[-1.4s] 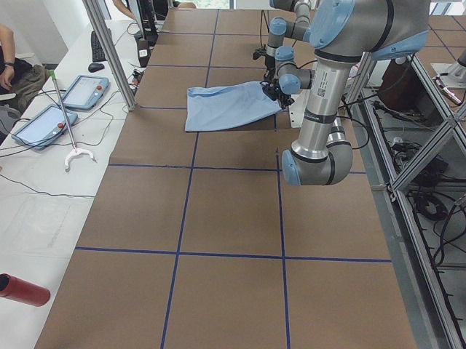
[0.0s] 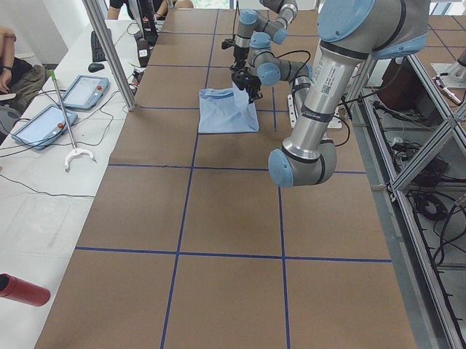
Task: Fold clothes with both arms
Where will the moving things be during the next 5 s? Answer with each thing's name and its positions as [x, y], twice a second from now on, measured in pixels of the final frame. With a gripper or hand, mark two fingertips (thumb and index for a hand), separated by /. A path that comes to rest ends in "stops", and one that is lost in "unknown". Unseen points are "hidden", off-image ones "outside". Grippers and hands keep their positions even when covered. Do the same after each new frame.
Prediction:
light blue garment: [229, 111] [224, 110] [220, 110] stops
hand on the left: [9, 87]/[7, 93] [9, 86]/[7, 92] [9, 85]/[7, 91] [10, 86]/[8, 91] [10, 87]/[8, 93] [12, 89]/[11, 95] [13, 91]/[13, 97] [13, 93]/[16, 99] stops
hand on the right: [10, 31]/[15, 38] [12, 31]/[17, 38] [13, 31]/[19, 38] [14, 33]/[20, 40] [15, 36]/[21, 43] [16, 39]/[22, 46] [17, 42]/[22, 49] [17, 44]/[22, 51] [18, 46]/[22, 53] [18, 46]/[23, 53] [22, 47]/[26, 54]
robot's left gripper: [250, 103]/[250, 103] [221, 109]/[221, 109] [179, 124]/[177, 118] [172, 130]/[167, 116] [171, 133]/[167, 118] [170, 133]/[167, 118] [171, 132]/[167, 117] [172, 129]/[168, 114] [173, 127]/[170, 112] [163, 143]/[164, 126] [143, 192]/[153, 174]
robot's right gripper: [235, 82]/[235, 82] [214, 90]/[214, 90] [193, 91]/[197, 89] [185, 85]/[193, 80] [193, 87]/[200, 79] [203, 93]/[207, 82] [206, 96]/[208, 84] [203, 92]/[204, 79] [197, 82]/[198, 70] [188, 48]/[189, 39] [198, 12]/[197, 6]

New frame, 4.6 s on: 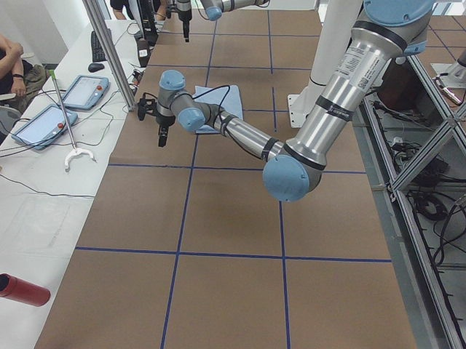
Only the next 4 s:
hand on the left: [14, 94]/[17, 100] [14, 94]/[17, 101] [14, 95]/[17, 102] [30, 83]/[33, 88] [45, 71]/[49, 76] [44, 77]/[48, 81] [44, 82]/[47, 85] stops
hand on the right: [18, 46]/[23, 53] [23, 47]/[27, 54] [27, 48]/[31, 56] [41, 56]/[45, 62] [55, 64]/[57, 68] outside outside outside [92, 30]/[99, 28]
robot's left gripper: [159, 149]/[162, 132] [141, 203]/[153, 185] [155, 244]/[166, 221] [163, 248]/[171, 223] [163, 242]/[171, 218] [172, 257]/[183, 232] [175, 257]/[186, 232] stops
robot's right gripper: [188, 40]/[189, 31] [202, 10]/[201, 4] [219, 2]/outside [224, 3]/outside [225, 3]/outside [228, 4]/outside [230, 6]/[230, 0] stops

